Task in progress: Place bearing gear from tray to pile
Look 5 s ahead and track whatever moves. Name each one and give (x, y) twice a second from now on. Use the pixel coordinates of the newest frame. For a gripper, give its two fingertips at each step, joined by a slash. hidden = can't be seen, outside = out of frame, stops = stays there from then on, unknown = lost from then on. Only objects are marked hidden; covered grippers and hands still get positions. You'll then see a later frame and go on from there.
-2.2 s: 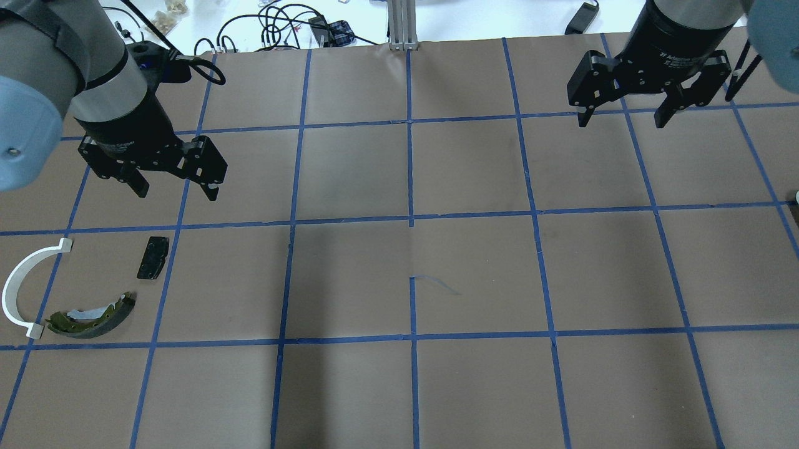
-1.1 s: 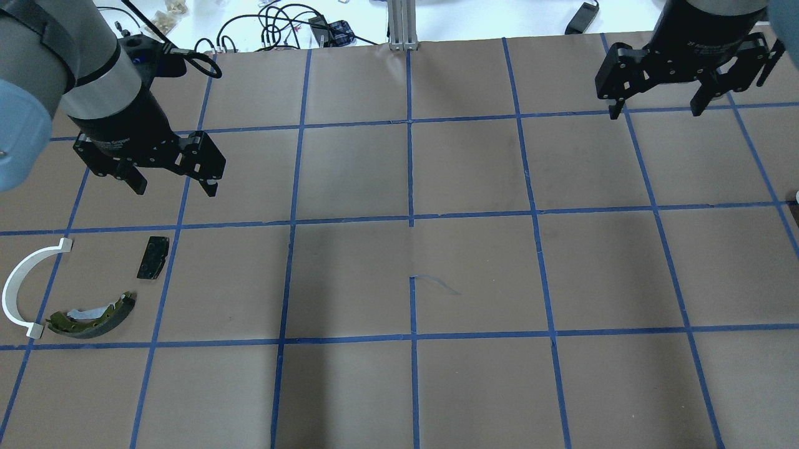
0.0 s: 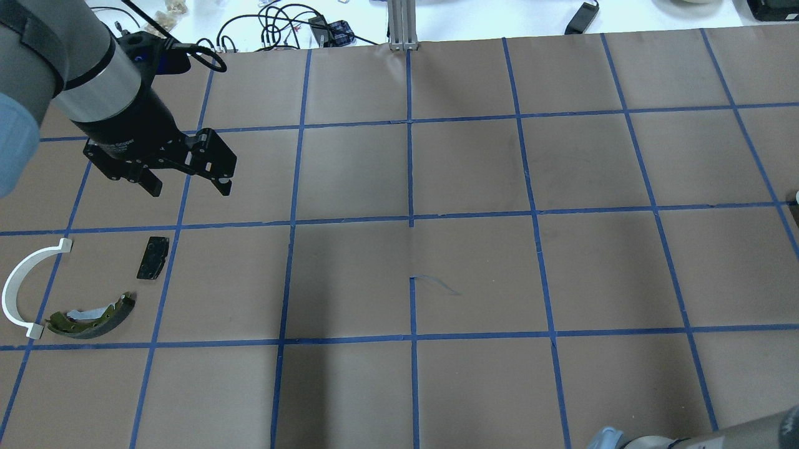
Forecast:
small black bearing gear: hidden hidden hidden hidden hidden hidden hidden hidden hidden (675, 156) (592, 177)
robot's left gripper: (163, 191)/(226, 190) (163, 192)/(226, 191) (163, 193)/(226, 192) (163, 196)/(226, 196) (155, 204)/(219, 205) (155, 207)/(218, 209) (155, 207)/(218, 209) (154, 207)/(217, 208) (153, 208)/(217, 209) (150, 208)/(214, 209) (140, 208)/(205, 210)
robot's right gripper: outside outside outside outside outside outside outside outside outside (723, 156)/(737, 153) (554, 164)/(568, 164)

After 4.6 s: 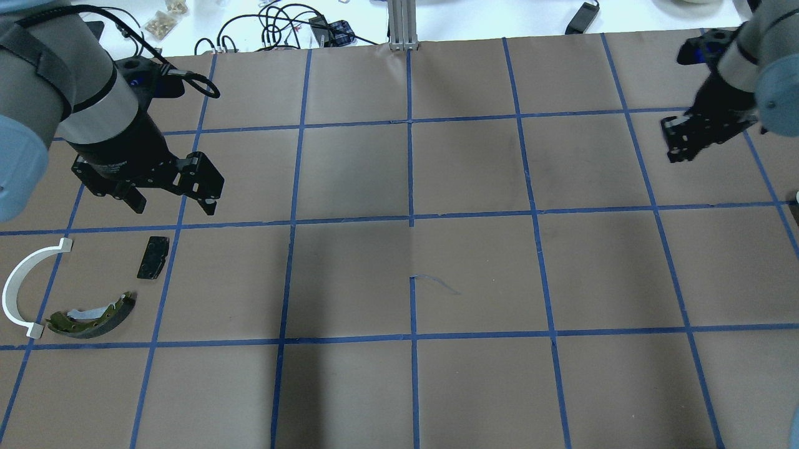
small black bearing gear: (675, 156) (574, 182) (472, 209) (390, 233) (386, 242) stops
robot's left gripper: (147, 208)/(211, 210) (140, 207)/(205, 210) (143, 206)/(208, 208) (158, 207)/(221, 207) (167, 206)/(228, 205) (215, 195)/(271, 194) (294, 203)/(343, 207) (337, 217)/(383, 223) (357, 228)/(399, 234) (363, 235)/(404, 242) (367, 239)/(406, 246)
robot's right gripper: (688, 153)/(702, 151) (529, 168)/(542, 169) (425, 207)/(437, 208) (396, 237)/(407, 238) (393, 219)/(432, 222) (485, 166)/(534, 168) (621, 149)/(677, 144) (782, 160)/outside outside outside outside

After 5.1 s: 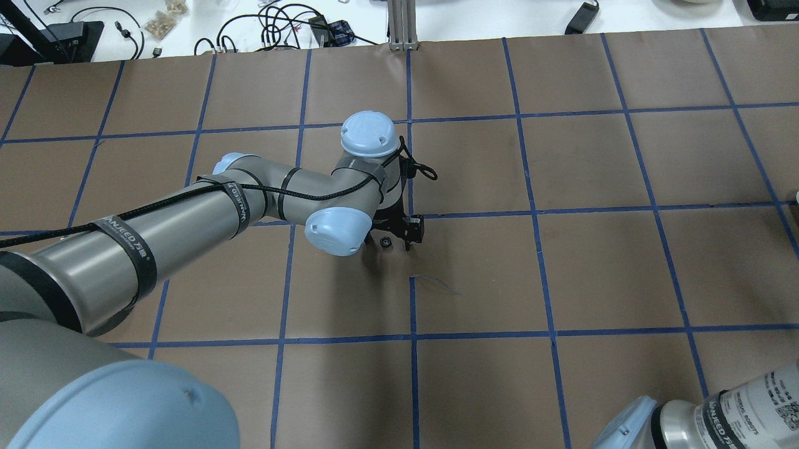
small black bearing gear: (386, 242) (381, 235) (377, 228) (317, 200) (203, 158) (108, 177) (102, 215) (102, 246) (100, 260) (113, 262) (117, 263)
small black bearing gear: hidden hidden hidden hidden (756, 178) (569, 155) (426, 187) (378, 216) (376, 222) stops
robot's left gripper: (368, 240)/(406, 247) (370, 243)/(402, 249) (376, 243)/(389, 246) (323, 201)/(337, 205) (196, 163)/(212, 166) (104, 184)/(119, 186) (91, 219)/(105, 221) (98, 250)/(111, 253) (95, 264)/(108, 267) (109, 263)/(121, 265) (108, 262)/(123, 264)
robot's right gripper: outside outside outside outside (781, 170)/(793, 169) (575, 155)/(588, 156) (429, 186)/(440, 190) (386, 217)/(397, 221) (391, 180)/(434, 192) (473, 137)/(528, 142) (545, 128)/(612, 125)

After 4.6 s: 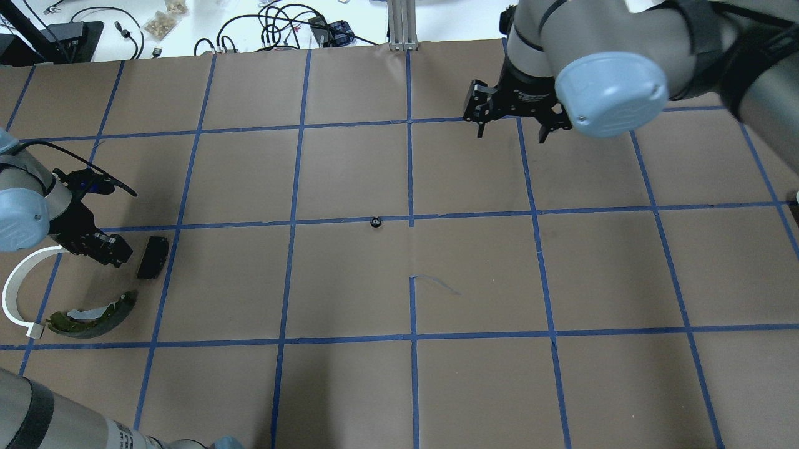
small black bearing gear: (376, 222) (376, 222) (376, 222) (376, 222) (376, 222) (376, 222) (376, 222) (376, 222) (376, 222) (375, 219) (351, 202)
robot's left gripper: (110, 263)/(122, 265) (105, 261)/(125, 264) (91, 240)/(126, 247) (143, 173)/(184, 178) (258, 169)/(303, 172) (329, 189)/(372, 195) (350, 205)/(391, 214) (356, 218)/(393, 226) (359, 221)/(392, 227) (367, 225)/(380, 228) (357, 210)/(370, 213)
robot's right gripper: (489, 134)/(546, 138) (549, 125)/(617, 122) (563, 104)/(634, 99) (551, 79)/(621, 81) (544, 80)/(615, 86) stops

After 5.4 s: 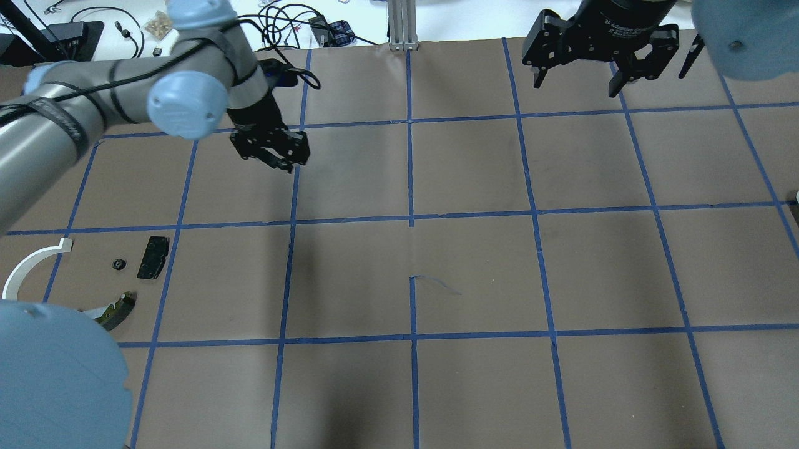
small black bearing gear: (283, 165) (157, 170) (102, 214) (84, 238) (92, 246) (96, 252) (103, 259) (107, 263) stops
robot's left gripper: (282, 173)/(295, 174) (154, 173)/(166, 175) (98, 218)/(108, 220) (83, 242)/(92, 244) (92, 250)/(101, 251) (94, 255)/(102, 257) (96, 258)/(104, 260) (100, 264)/(109, 265) (88, 263)/(98, 265) (66, 228)/(84, 228) (55, 151)/(104, 146)

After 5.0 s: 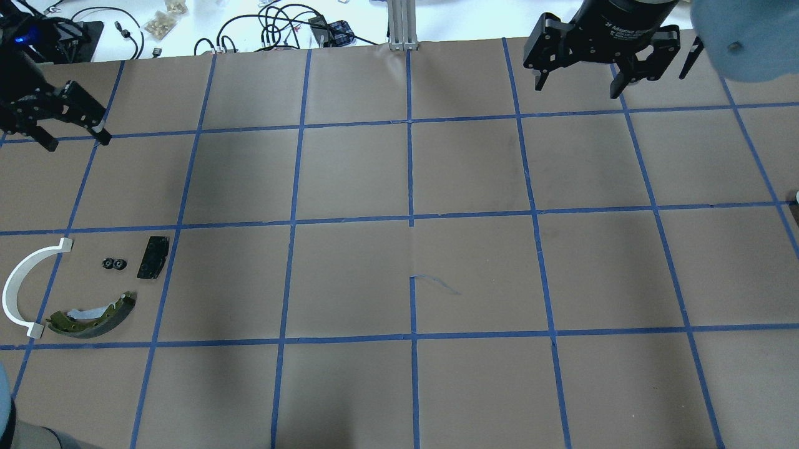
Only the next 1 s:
robot's left gripper: (56, 150)/(105, 144) (111, 122)/(170, 114) (186, 131)/(248, 124)

